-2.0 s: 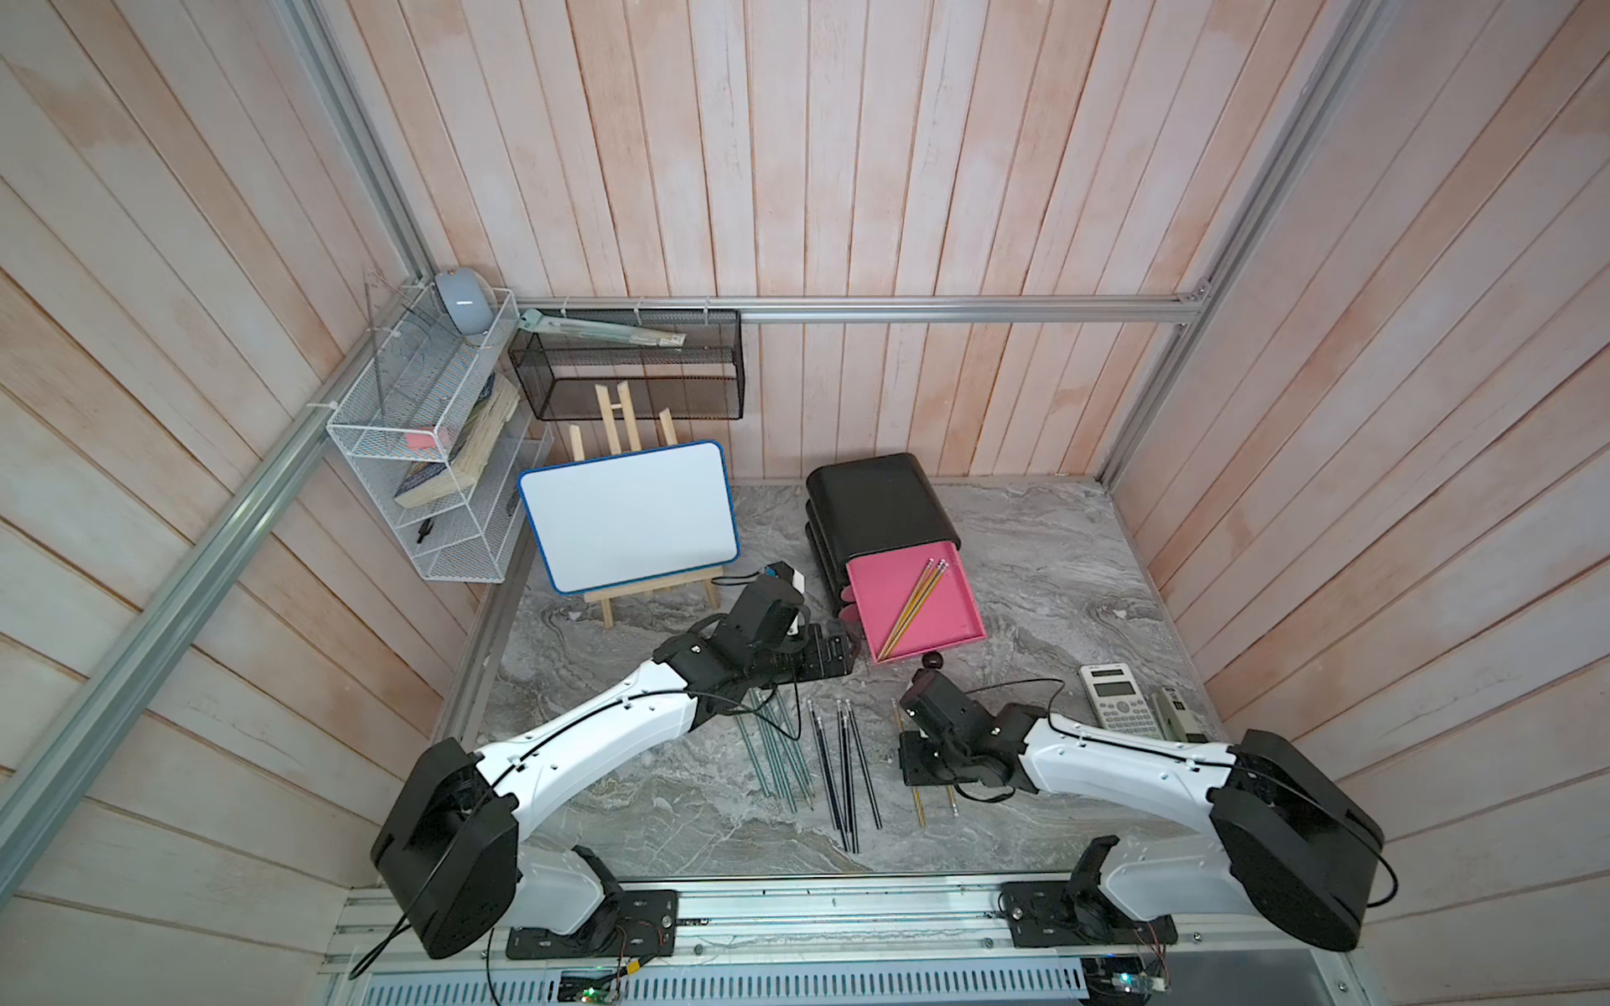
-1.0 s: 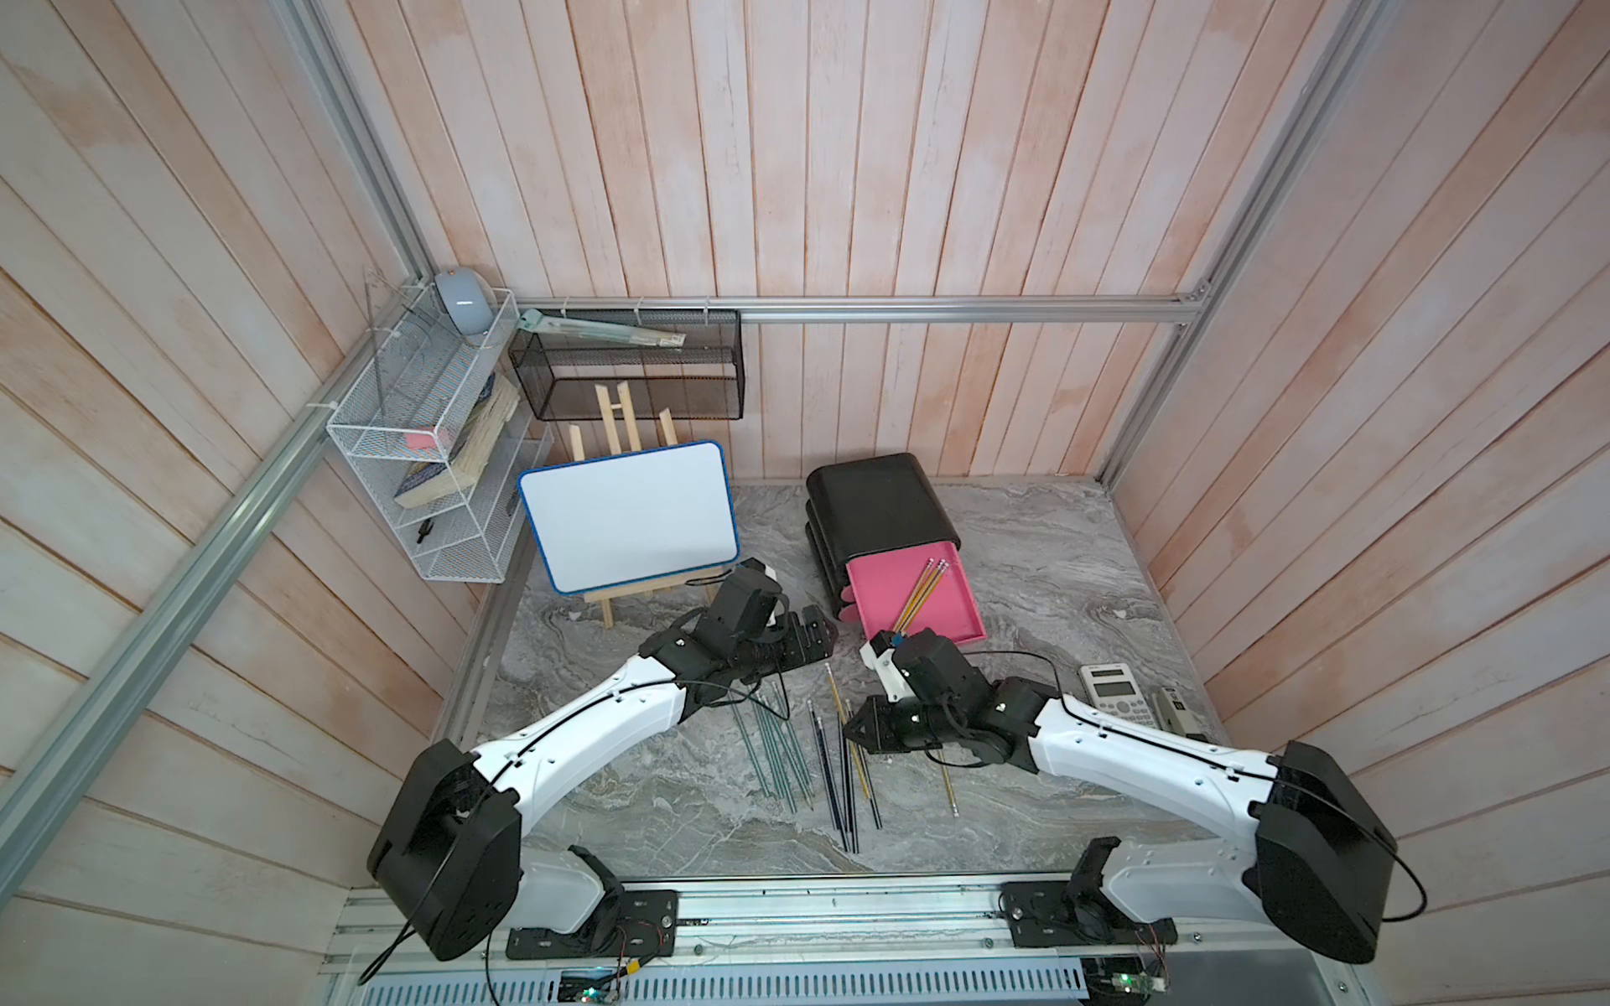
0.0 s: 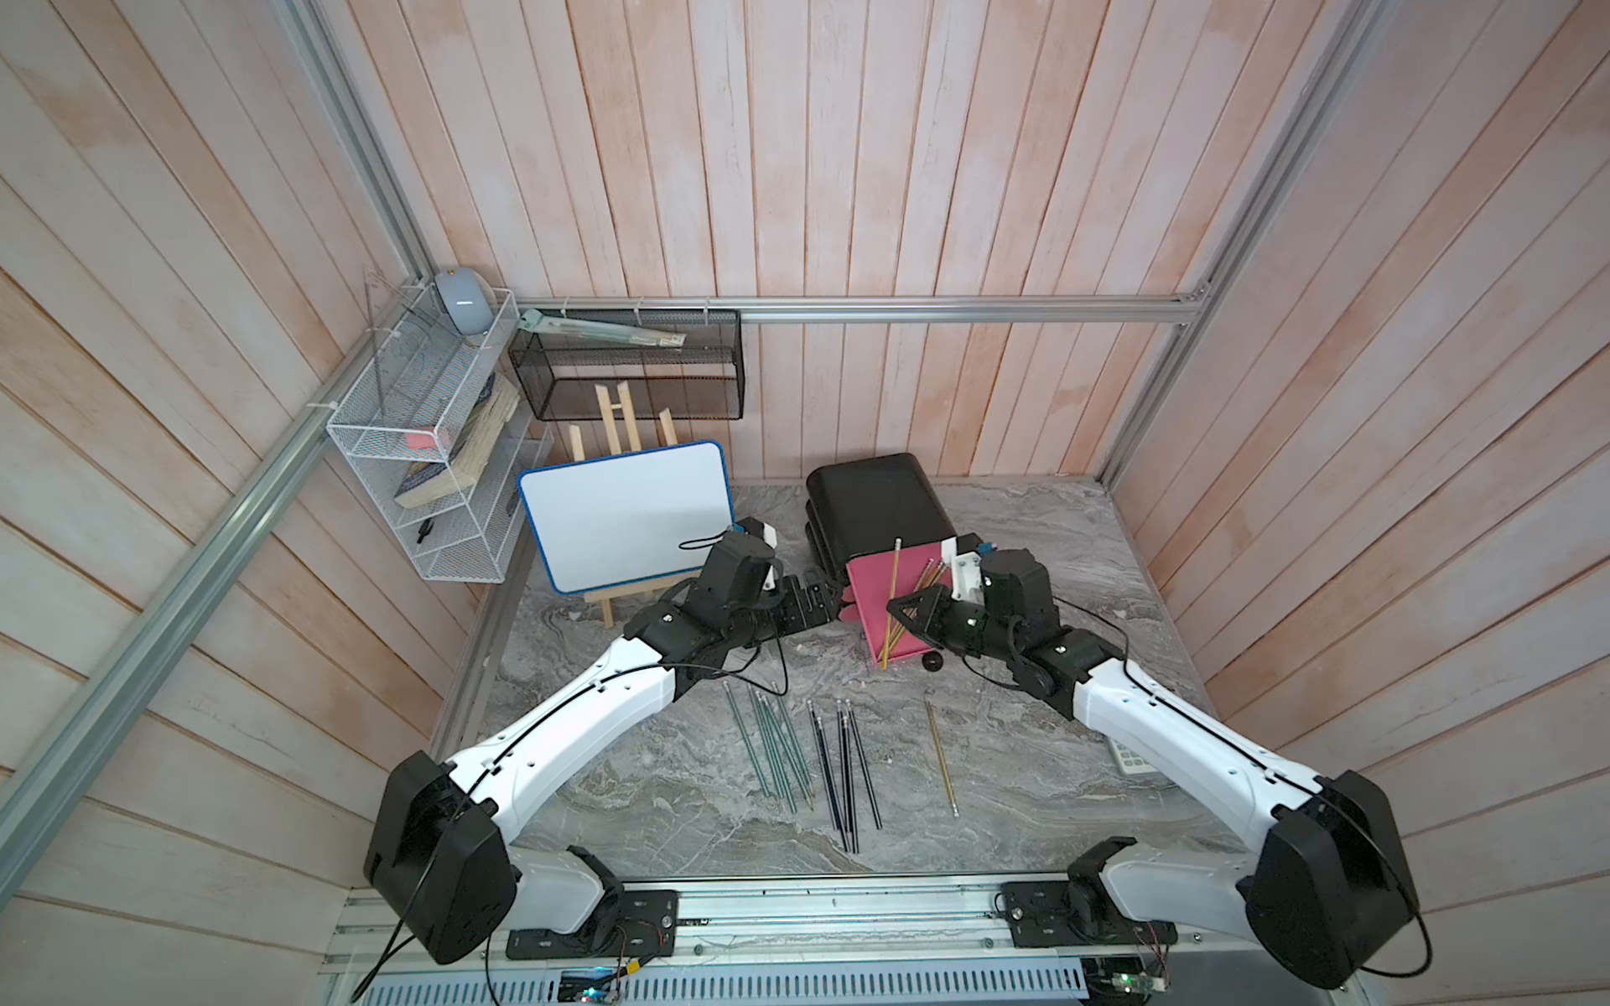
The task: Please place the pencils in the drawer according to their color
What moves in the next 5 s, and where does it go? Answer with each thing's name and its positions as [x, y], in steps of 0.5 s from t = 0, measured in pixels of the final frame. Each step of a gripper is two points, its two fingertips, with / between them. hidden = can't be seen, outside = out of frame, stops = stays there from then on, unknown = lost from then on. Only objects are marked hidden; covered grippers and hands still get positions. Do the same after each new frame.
yellow pencil: [941, 757] [941, 757] [941, 757] [941, 757] [941, 757] [941, 757] [941, 757] [939, 756] [925, 754] [899, 753] [880, 743]
robot's left gripper: [784, 610]/[840, 591] [797, 612]/[854, 595] [803, 615]/[860, 600] [804, 616]/[862, 602] [801, 651]/[860, 642] [806, 661]/[866, 653] [807, 661]/[867, 651] [809, 658]/[868, 649] [809, 658]/[868, 649] [806, 665]/[863, 653] [793, 667]/[846, 646]
robot's right gripper: [888, 606]/[891, 608] [913, 607]/[916, 610] [908, 600]/[916, 609] [914, 584]/[925, 596] [925, 655]/[942, 664] [933, 743]/[957, 748] [933, 765]/[957, 767] [934, 766]/[950, 767] [933, 762]/[938, 762] [910, 769]/[914, 769] [864, 749]/[868, 749]

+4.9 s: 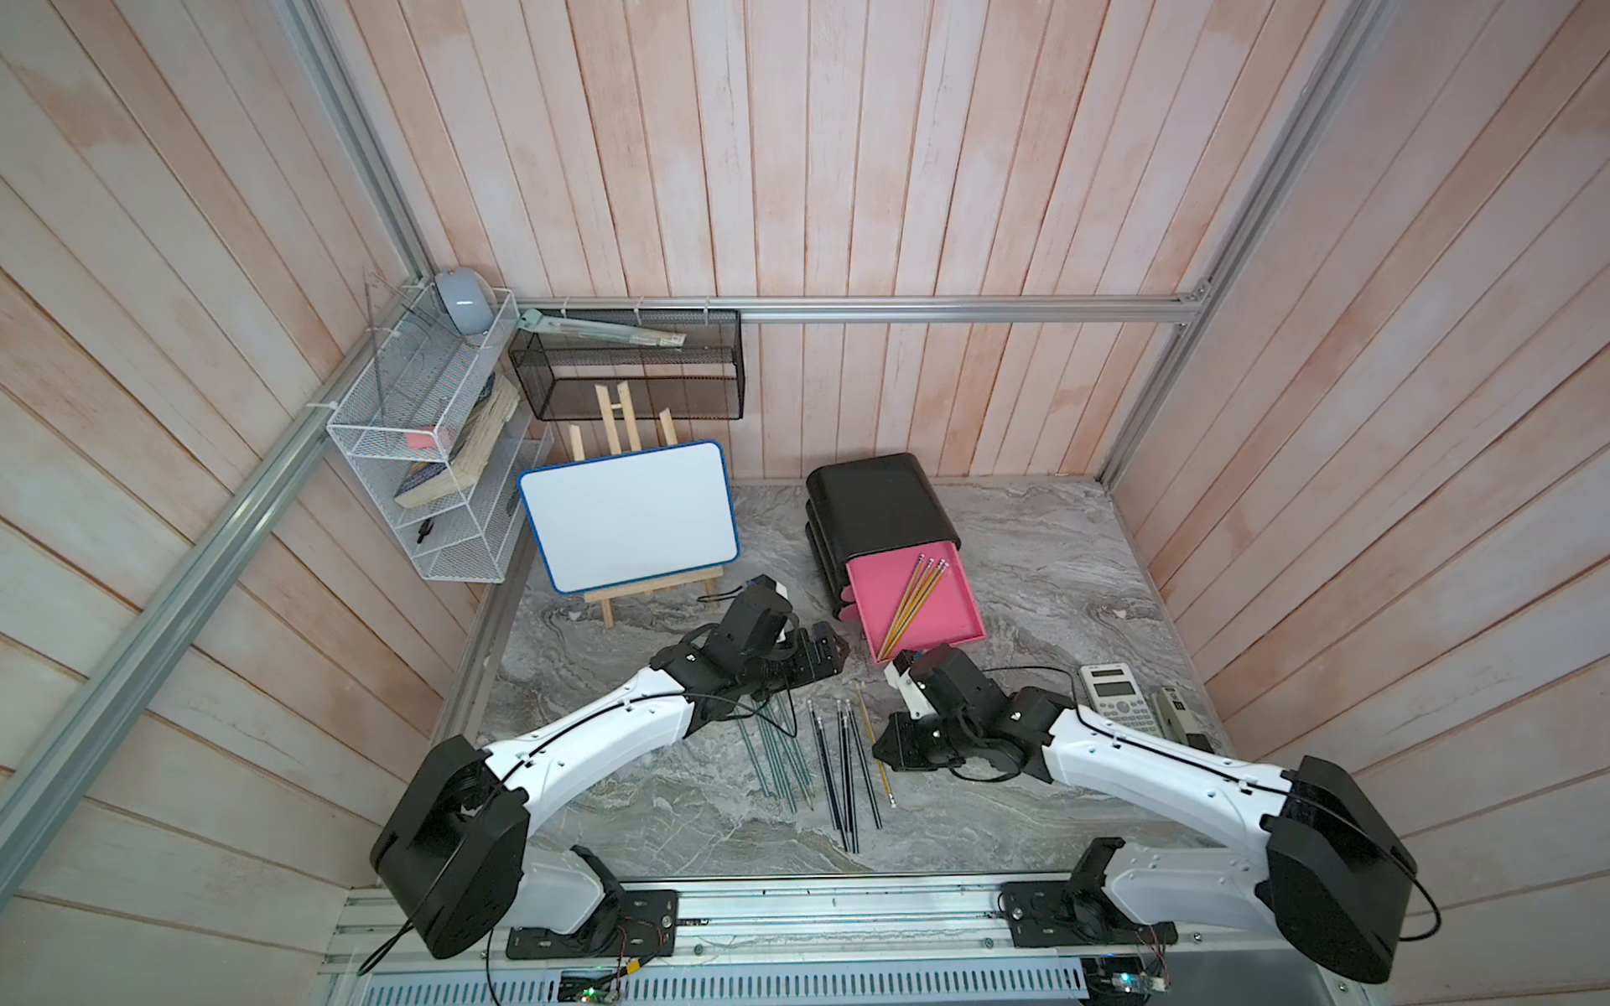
yellow pencil: [878, 752] [886, 706] [895, 660] [903, 614] [908, 609] stops
robot's left gripper: [794, 669]/[848, 649] [789, 661]/[842, 639] [788, 631]/[843, 612] [788, 629]/[845, 611] [789, 630]/[846, 612] [789, 630]/[846, 612] [795, 612]/[853, 597] [779, 550]/[838, 537] [790, 510]/[847, 499] stops
robot's right gripper: [875, 752]/[879, 752] [831, 724]/[835, 724] [847, 648]/[850, 648] [902, 619]/[904, 621] [909, 606]/[911, 609] [902, 595]/[911, 607] [929, 573]/[938, 586] [957, 663]/[965, 677] [955, 684]/[962, 696] [947, 651]/[951, 659] [944, 635]/[947, 641]

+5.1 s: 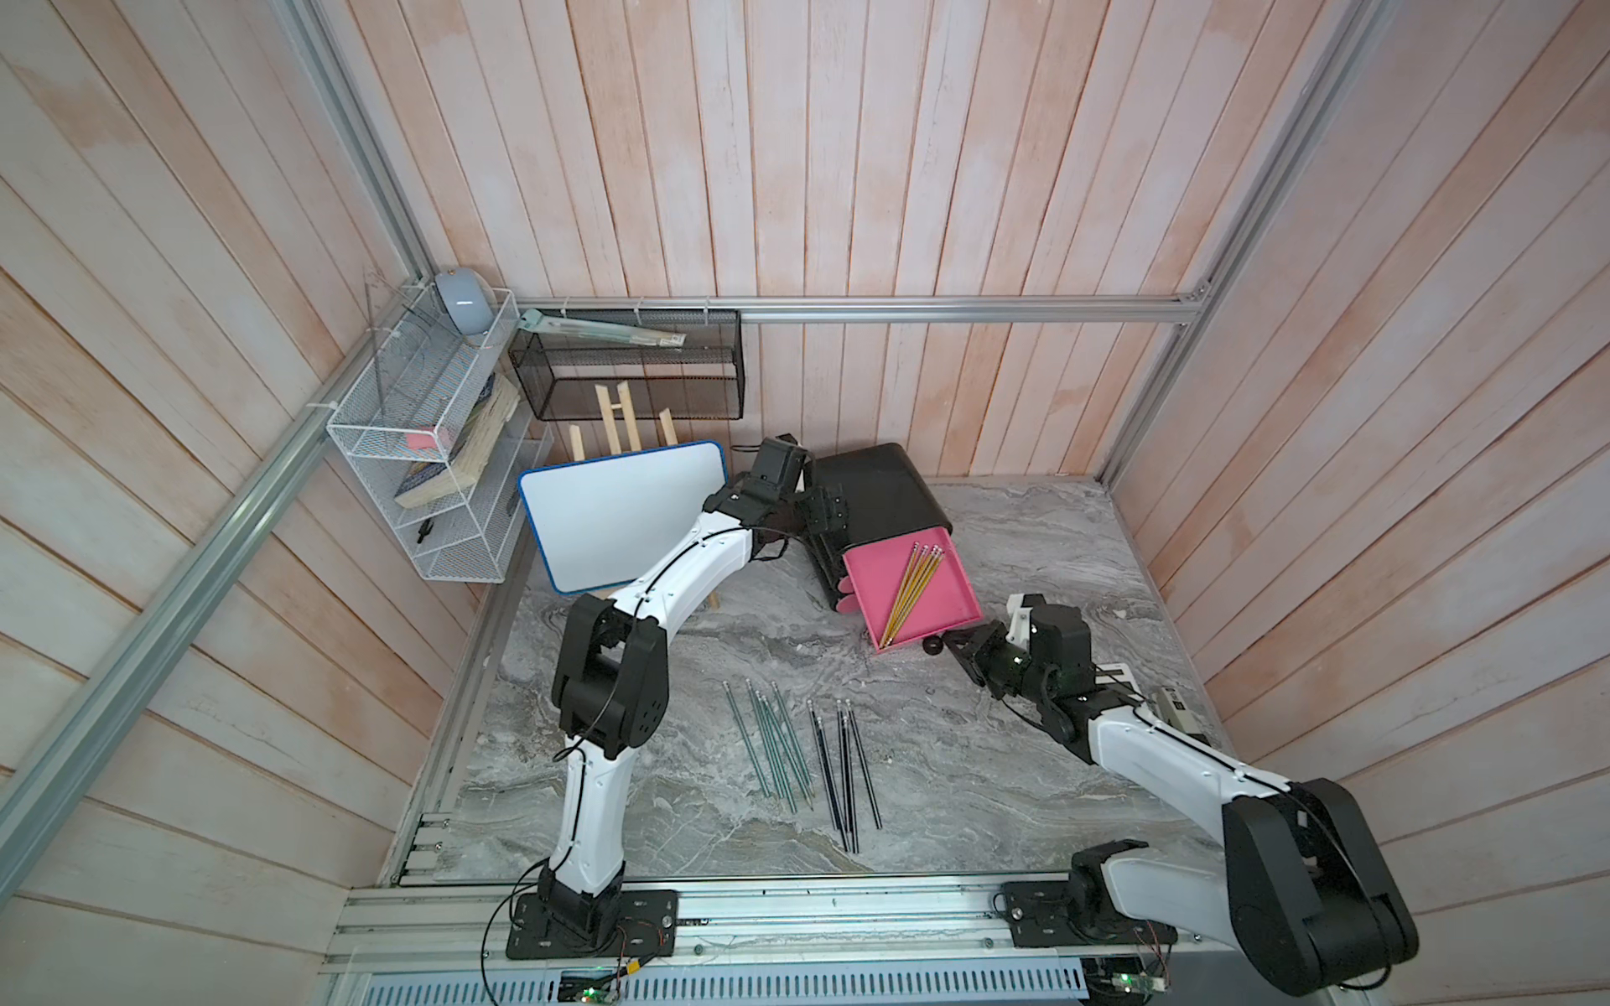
yellow pencil: [901, 594] [898, 583] [898, 583] [898, 583] [898, 583] [897, 581] [883, 551] hidden hidden hidden hidden
yellow pencil: [908, 596] [906, 586] [906, 586] [906, 586] [906, 586] [905, 584] [890, 553] hidden hidden hidden hidden
pink drawer with black knob: [911, 589] [908, 581] [908, 581] [908, 581] [908, 581] [907, 579] [892, 544] [878, 520] stops
robot's right gripper: [944, 634]/[947, 640] [939, 620]/[942, 624] [940, 586]/[942, 591] [956, 656]/[958, 660] [943, 640]/[944, 642] [933, 624]/[934, 626] [926, 574]/[926, 575] [903, 544]/[904, 546] [901, 542]/[903, 548] [901, 570]/[908, 589] [891, 578]/[896, 598]

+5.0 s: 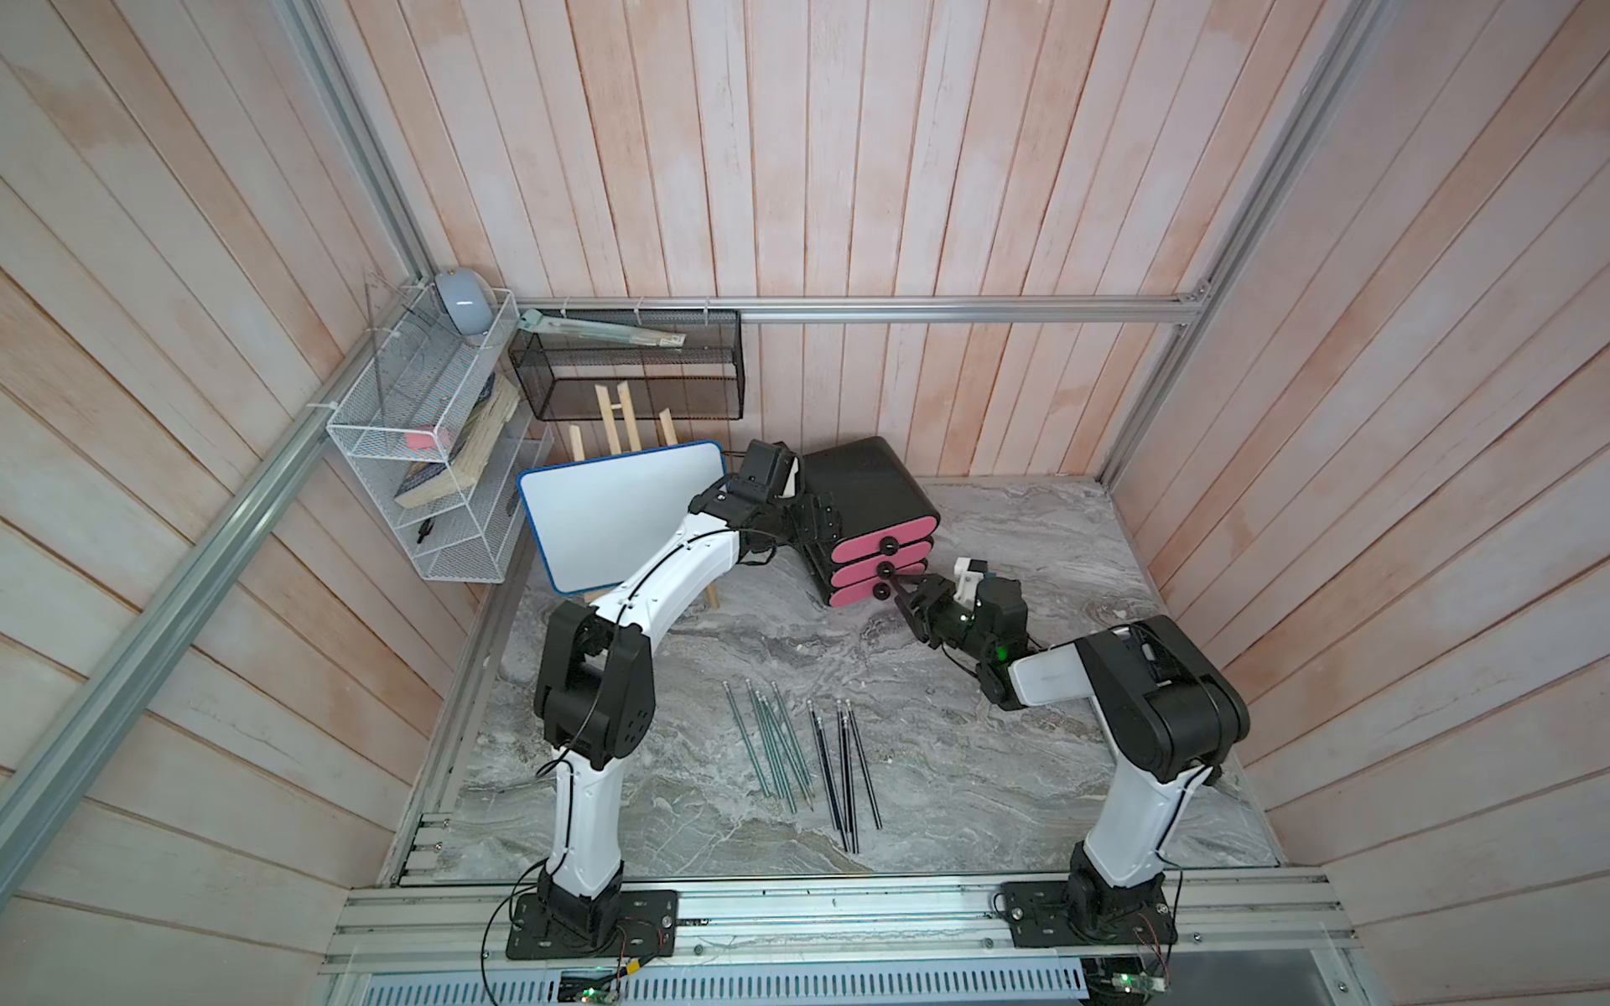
pink drawer with black knob: [870, 538] [870, 538] [871, 540] [880, 555] [890, 576] [896, 590] [899, 597] stops
robot's right gripper: [891, 578]/[896, 598] [880, 565]/[884, 583] [878, 566]/[880, 578] [892, 593]/[894, 606] [903, 616]/[906, 629] [909, 630]/[912, 643] [914, 635]/[919, 652] [917, 645]/[927, 668] [914, 649]/[928, 674] [909, 623]/[923, 647] [909, 642]/[925, 667]

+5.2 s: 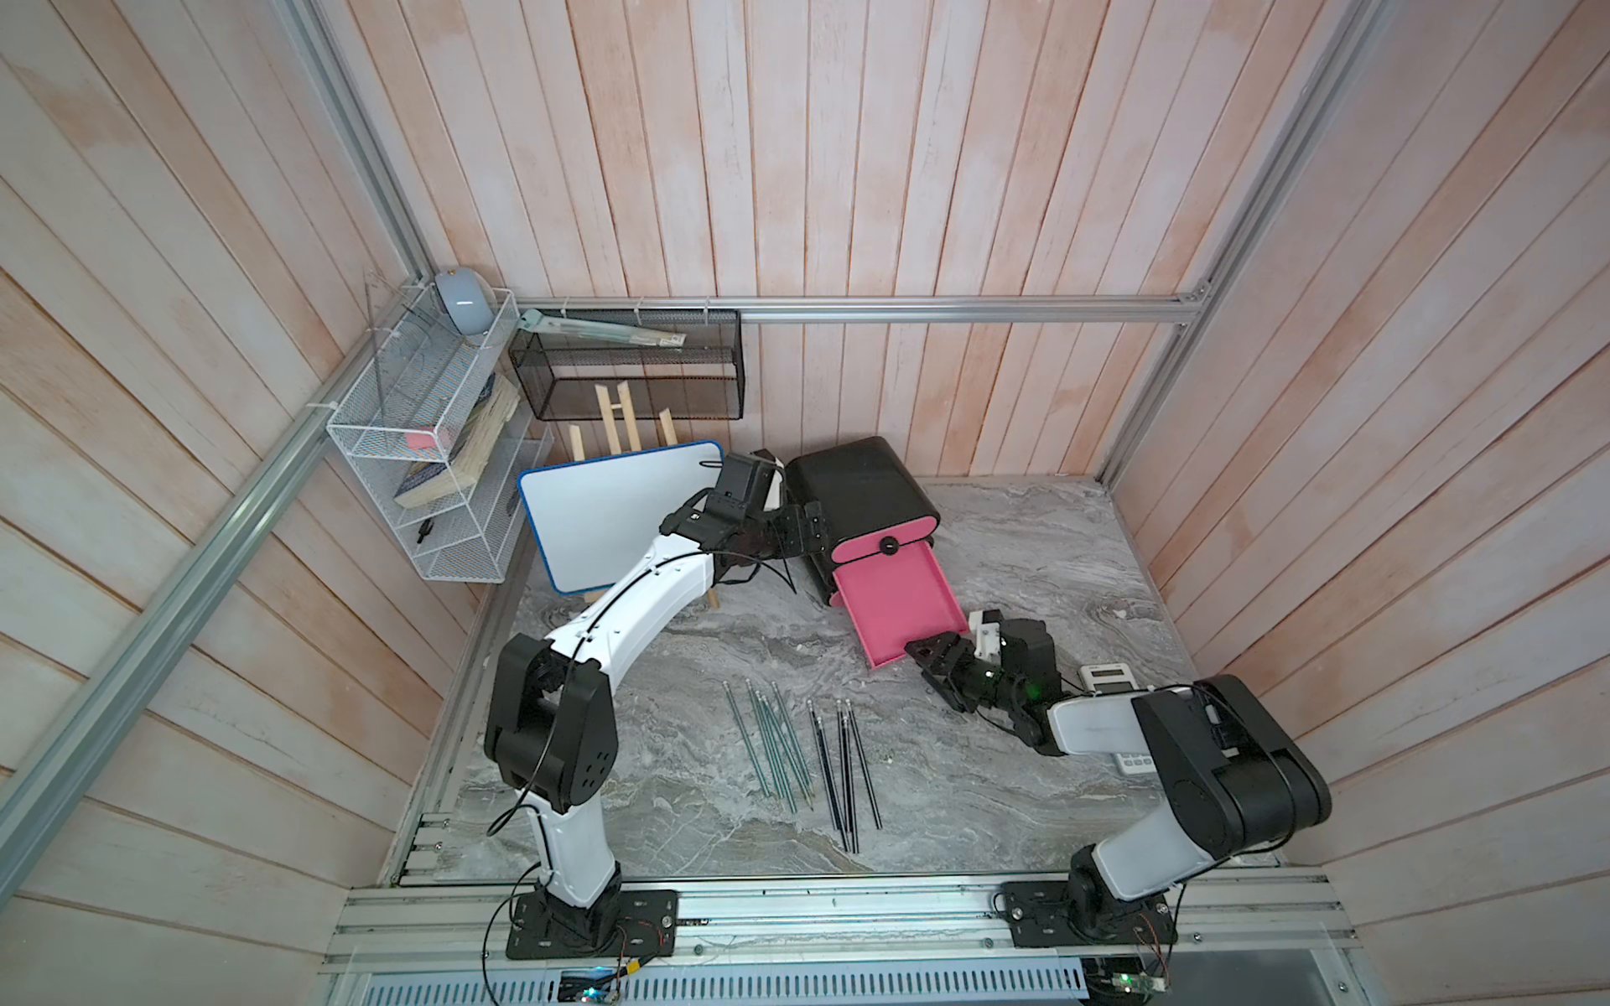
black pencil: [865, 767] [865, 767] [865, 767] [865, 767] [865, 767] [865, 767] [869, 760] [875, 747] [881, 734] [889, 696] [899, 640]
robot's left gripper: [776, 540]/[831, 529] [773, 542]/[829, 531] [751, 617]/[807, 605] [750, 649]/[804, 632] [750, 647]/[804, 630] [751, 643]/[804, 627] [751, 643]/[804, 626] [751, 646]/[805, 629] [757, 639]/[810, 621] [776, 613]/[829, 597] [783, 616]/[837, 601]
robot's right gripper: [907, 647]/[923, 672] [912, 649]/[929, 671] [890, 712]/[916, 721] [854, 749]/[879, 746] [856, 765]/[878, 759] [857, 767]/[872, 762] [860, 764]/[866, 762] [871, 770]/[876, 768] [874, 755]/[878, 753] [893, 671]/[897, 672] [899, 632]/[902, 634]

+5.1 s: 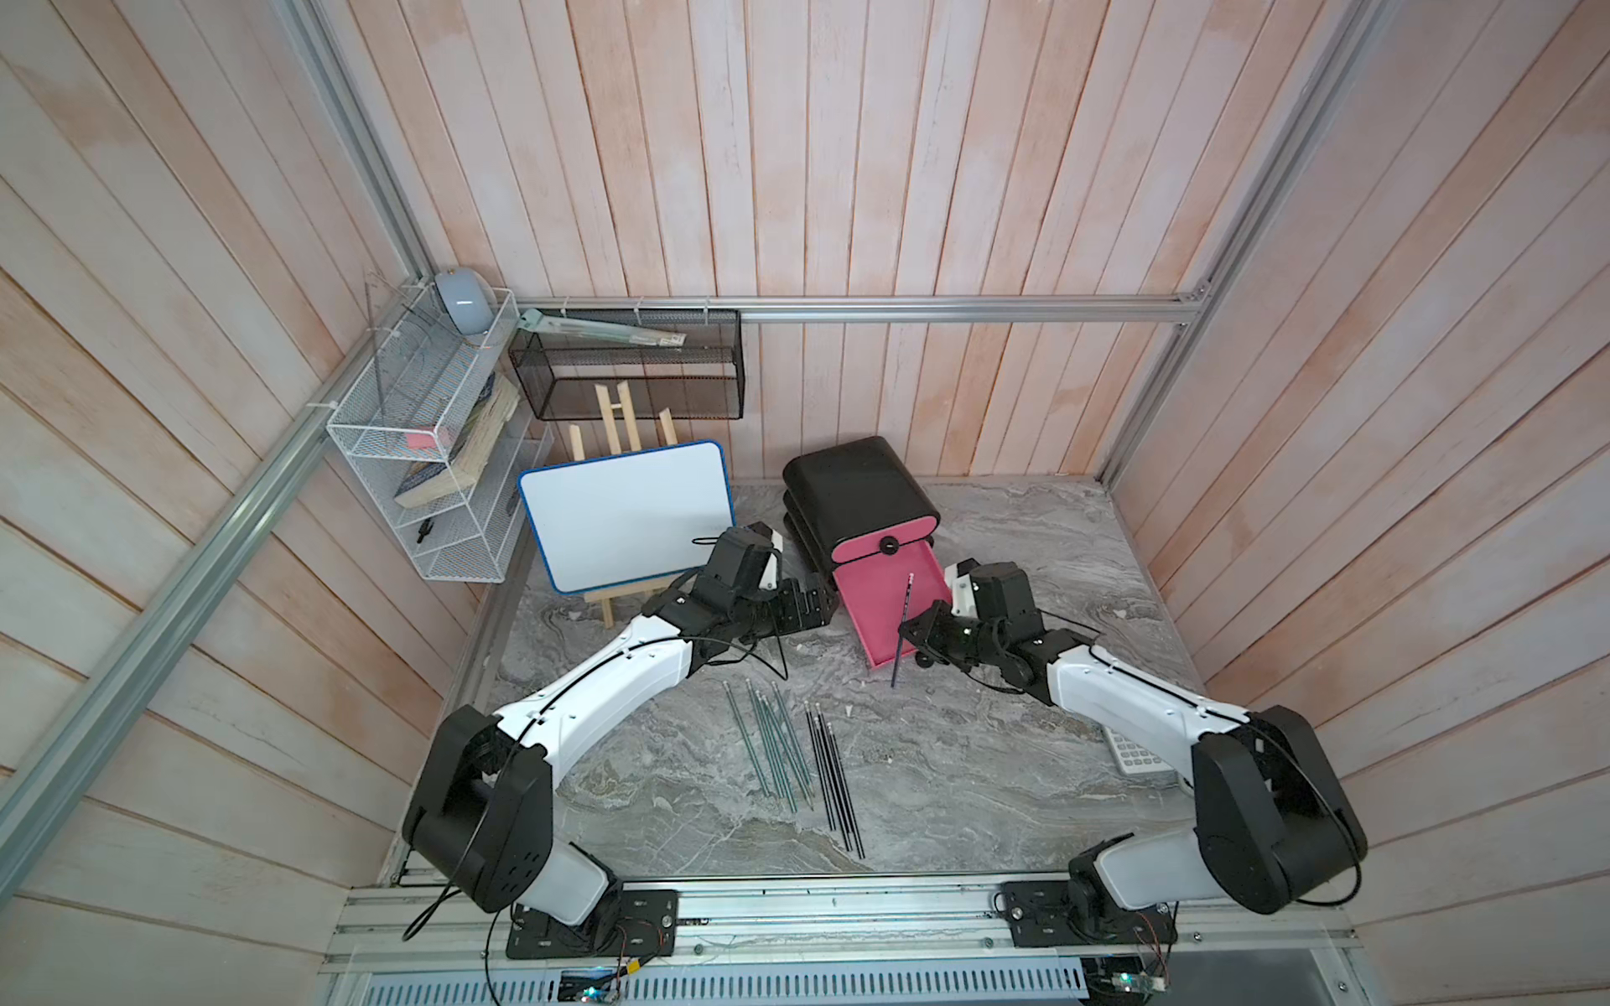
robot's left gripper: [783, 616]/[838, 602] [788, 622]/[842, 608] [790, 623]/[844, 610] [780, 637]/[835, 623] [743, 661]/[796, 639] stops
robot's right gripper: [900, 629]/[904, 631] [898, 598]/[900, 601] [888, 589]/[900, 599] [880, 598]/[894, 606] [834, 723]/[854, 721] [839, 762]/[858, 756] [835, 760]/[852, 754] [838, 755]/[854, 748] [858, 749]/[874, 743] [856, 758]/[872, 752] [860, 753]/[863, 752]

